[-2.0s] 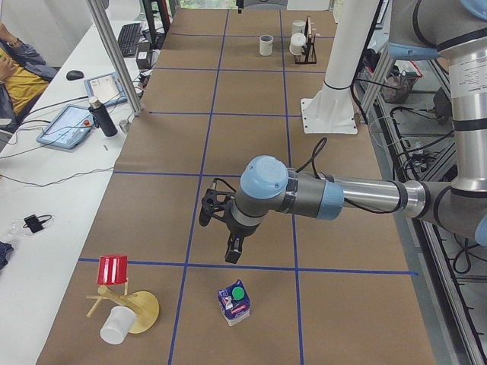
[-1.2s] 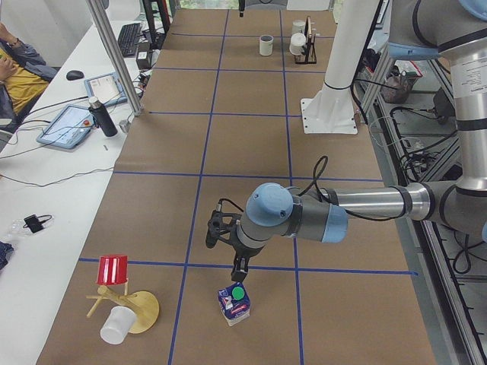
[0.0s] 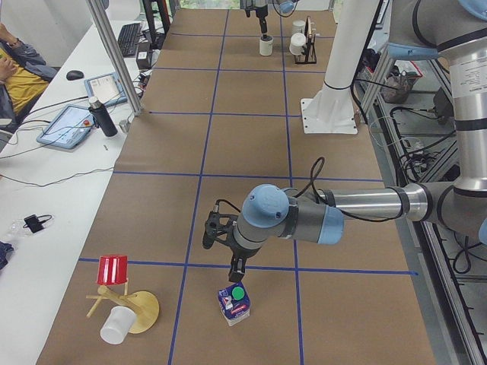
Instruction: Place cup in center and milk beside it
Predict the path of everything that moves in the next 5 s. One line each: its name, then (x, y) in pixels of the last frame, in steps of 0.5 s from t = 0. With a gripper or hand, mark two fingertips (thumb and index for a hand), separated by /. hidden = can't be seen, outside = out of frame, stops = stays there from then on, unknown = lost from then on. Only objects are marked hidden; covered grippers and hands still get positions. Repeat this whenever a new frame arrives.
white mug: (266, 46) (262, 47) (257, 50) (243, 72) (229, 94) (221, 107) stops
robot's left gripper: (232, 275)/(237, 245) (232, 274)/(238, 244) (233, 271)/(238, 241) (232, 271)/(238, 241) (233, 271)/(239, 241) (236, 285)/(240, 254) (238, 305)/(234, 272) (240, 313)/(231, 282) (241, 318)/(230, 287) (237, 316)/(226, 285) (233, 310)/(223, 280)
robot's right gripper: (264, 36)/(262, 30) (264, 37)/(263, 35) (253, 41)/(253, 41) (237, 69)/(237, 68) (223, 91)/(224, 91) (218, 97)/(221, 93) (215, 91)/(221, 83) (217, 88)/(223, 80) (219, 86)/(225, 78) (221, 84)/(227, 77) (225, 81)/(231, 74)

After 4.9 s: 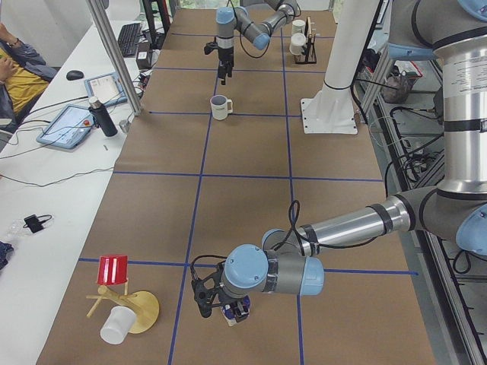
blue milk carton with green cap: (234, 303) (234, 303) (227, 295) (215, 281) (206, 211) (212, 161) (220, 113) (220, 115) (221, 116) (221, 116) hidden
robot's left gripper: (233, 311)/(223, 281) (235, 310)/(225, 281) (234, 308)/(227, 286) (215, 281)/(212, 266) (203, 207)/(204, 194) (210, 126)/(211, 119) (216, 104)/(217, 98) (216, 104)/(218, 98) (217, 106)/(221, 92) (217, 129)/(224, 114) (213, 182)/(224, 163)
robot's right gripper: (223, 83)/(229, 75) (230, 75)/(235, 69) (229, 71)/(235, 65) (231, 69)/(236, 63) (233, 64)/(239, 58) (237, 55)/(242, 49) (239, 51)/(243, 44) (240, 49)/(244, 42) (242, 43)/(245, 36) (241, 30)/(243, 23) (244, 17)/(245, 11)

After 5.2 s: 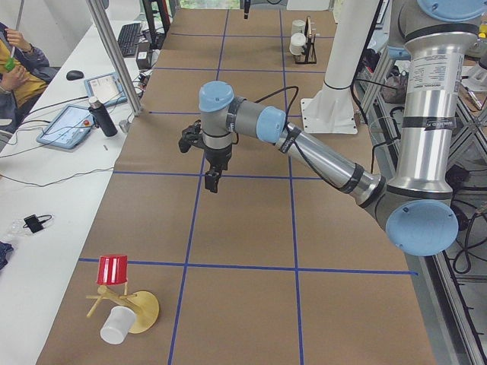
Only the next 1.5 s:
hand on the left: (17, 68)/(24, 71) (31, 80)/(40, 84) (37, 81)/(45, 84) (42, 81)/(49, 82)
hand on the right: (12, 30)/(5, 31) (21, 40)/(14, 42) (31, 41)/(24, 43) (41, 41)/(35, 43)
robot's left gripper: (214, 192)/(224, 172) (215, 205)/(223, 182) (215, 209)/(222, 185) (205, 221)/(213, 197)

